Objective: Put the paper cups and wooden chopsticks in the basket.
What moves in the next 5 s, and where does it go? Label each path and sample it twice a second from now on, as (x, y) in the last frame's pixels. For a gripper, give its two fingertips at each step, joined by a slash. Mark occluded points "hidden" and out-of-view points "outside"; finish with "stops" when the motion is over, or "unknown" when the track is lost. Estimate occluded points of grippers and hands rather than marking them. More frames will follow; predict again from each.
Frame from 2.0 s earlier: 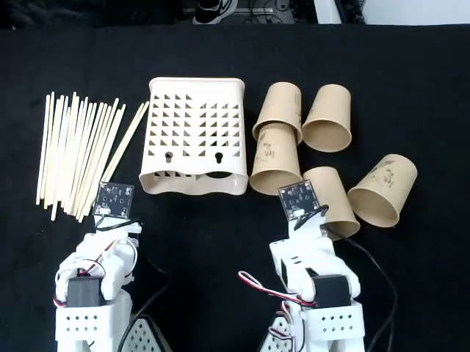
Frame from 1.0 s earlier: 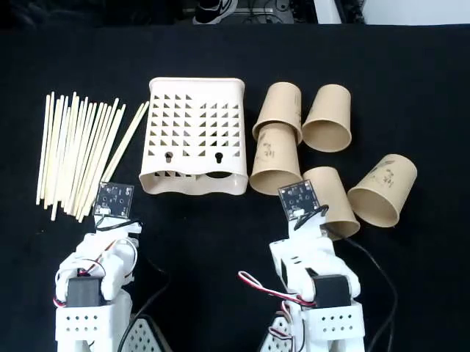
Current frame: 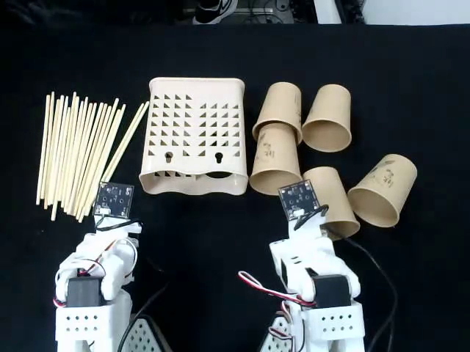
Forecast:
beige plastic basket: (195, 136) (195, 136) (195, 136) (195, 136) (195, 136) (193, 136) (192, 135) (190, 133) (189, 131) (194, 153) (195, 178)
brown paper cup: (383, 191) (383, 191) (383, 191) (383, 191) (383, 191) (383, 191) (383, 191) (383, 191) (383, 191) (386, 193) (395, 198)
left gripper: (117, 229)/(125, 230) (117, 229)/(125, 230) (117, 229)/(125, 230) (120, 205)/(140, 207) (123, 175)/(158, 177) (128, 163)/(157, 166) (134, 157)/(151, 159) (137, 147)/(145, 149) (132, 134)/(141, 136) (131, 142)/(140, 143) (122, 148)/(153, 148)

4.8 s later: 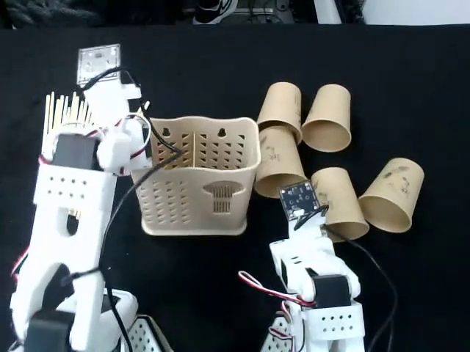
beige plastic basket: (195, 175) (195, 183) (195, 185) (195, 185) (195, 185) (195, 185) (194, 185) (194, 185) (193, 186) (192, 191) (191, 195)
brown paper cup: (280, 162) (281, 162) (281, 162) (281, 162) (281, 162) (281, 162) (279, 163) (275, 164) (275, 166) (291, 171) (308, 177)
brown paper cup: (392, 196) (399, 200) stops
left gripper: (134, 149)/(143, 150) (105, 146)/(168, 146) (83, 171)/(144, 171) (68, 199)/(115, 199) (75, 210)/(121, 210) (82, 221)/(126, 220) (84, 225)/(128, 224) stops
right gripper: (299, 223)/(306, 221) (299, 223)/(306, 221) (294, 225)/(302, 219) (290, 224)/(299, 213) (289, 208)/(303, 190) (288, 193)/(306, 167) (285, 183)/(302, 159) (282, 175)/(292, 161) (283, 170)/(289, 163) (305, 172)/(311, 166) (327, 175)/(334, 169)

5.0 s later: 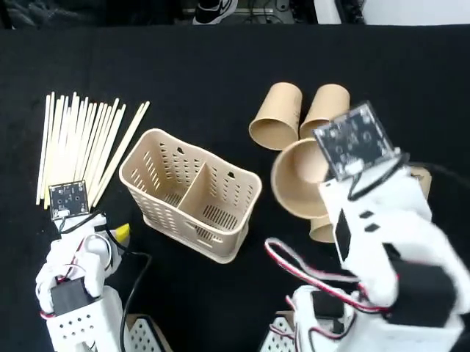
brown paper cup: (308, 177) (273, 186) (239, 195) (223, 198) (220, 196) stops
brown paper cup: (337, 205) (337, 205) (337, 205) (337, 205) (337, 205) (337, 205) (331, 210) (330, 224) (332, 227) (295, 203) (230, 185)
right gripper: (327, 175)/(334, 169) (292, 176)/(299, 170) (257, 178)/(264, 170) (260, 182)/(277, 166) (289, 189)/(320, 157) (326, 208)/(366, 164) (339, 222)/(362, 194) (343, 226)/(353, 213) (349, 220)/(356, 212) (317, 192)/(324, 183) (247, 164)/(254, 157)

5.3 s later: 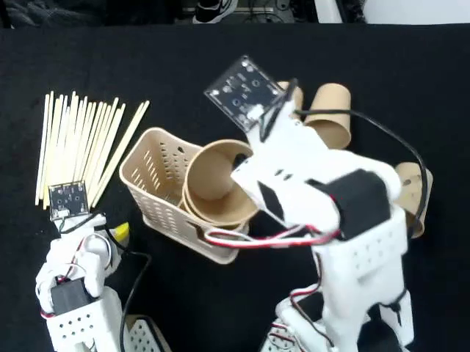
brown paper cup: (221, 182) (228, 184) (217, 191) (217, 191) (217, 191) (217, 191) (217, 191) (217, 191) (217, 191) hidden (217, 191)
brown paper cup: (400, 201) (400, 201) (400, 201) hidden (400, 201) (401, 202) (399, 202) (357, 177) (260, 187) (218, 192) (216, 188)
right gripper: (236, 163)/(244, 155) (242, 166)/(249, 159) (244, 145)/(285, 110) (312, 145)/(336, 98) (393, 214)/(419, 188) (401, 211)/(417, 190) (413, 198)/(421, 191) (379, 173)/(387, 165) (285, 173)/(293, 164) (236, 168)/(244, 160) (230, 158)/(270, 114)

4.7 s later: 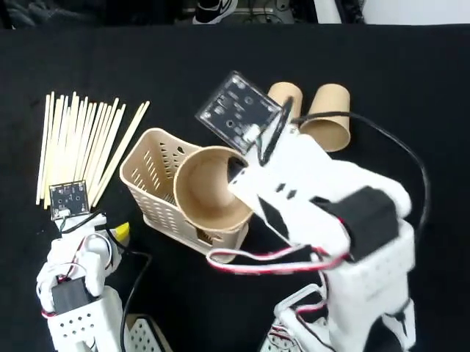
brown paper cup: (328, 119) (328, 119) (328, 119) (326, 118) (331, 115) (352, 114) (311, 134) (260, 162) (229, 180) (222, 192) (223, 194)
brown paper cup: (277, 117) (277, 117) (277, 117) (276, 116) (250, 103) (186, 63) (171, 28) (168, 16) (168, 20) (169, 27) (171, 33)
right gripper: (231, 166)/(238, 159) (229, 152)/(292, 84) (286, 142)/(331, 99) (332, 129)/(358, 110) (342, 113)/(350, 107) (366, 116)/(374, 109) (333, 125)/(341, 117) (282, 143)/(292, 135) (250, 157)/(259, 149) (240, 173)/(249, 165) (236, 175)/(245, 167)

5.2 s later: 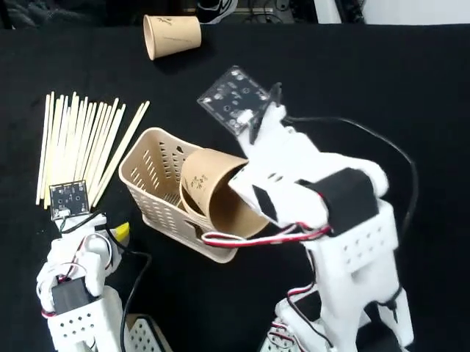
beige plastic basket: (189, 195) (189, 195) (189, 195) (189, 195) (189, 195) (189, 195) (189, 195) (189, 195) (189, 195) (194, 192) (206, 185)
brown paper cup: (216, 195) (216, 195) (216, 195) (216, 195) hidden hidden hidden (216, 195) (216, 195) (221, 189) (232, 175)
brown paper cup: (216, 191) (216, 191) (216, 191) (216, 191) hidden hidden hidden (216, 191) (216, 191) (221, 186) (233, 171)
brown paper cup: (216, 188) (216, 188) (216, 188) (216, 188) hidden hidden hidden (216, 188) (216, 188) (221, 182) (234, 167)
brown paper cup: (224, 193) (217, 183) (214, 177) (222, 188) (221, 193) (215, 194) (214, 190) (215, 185) (215, 185) (220, 179) (234, 163)
brown paper cup: (171, 36) (172, 40) (173, 43) (176, 48) (178, 52) stops
left gripper: (84, 224)/(128, 223) (84, 224)/(128, 223) (84, 224)/(128, 223) (84, 224)/(128, 223) (84, 224)/(128, 223) (84, 224)/(128, 223) (79, 219)/(123, 217) (38, 201)/(84, 182) (71, 166)/(127, 161) (120, 154)/(157, 159) (157, 145)/(165, 147)
right gripper: (235, 174)/(243, 166) (215, 163)/(224, 155) (216, 159)/(224, 151) (225, 169)/(233, 161) (228, 174)/(237, 165) (227, 174)/(235, 167) (240, 169)/(259, 151) (310, 167)/(328, 150) (339, 175)/(347, 171) (331, 196)/(338, 193) (325, 202)/(333, 200)

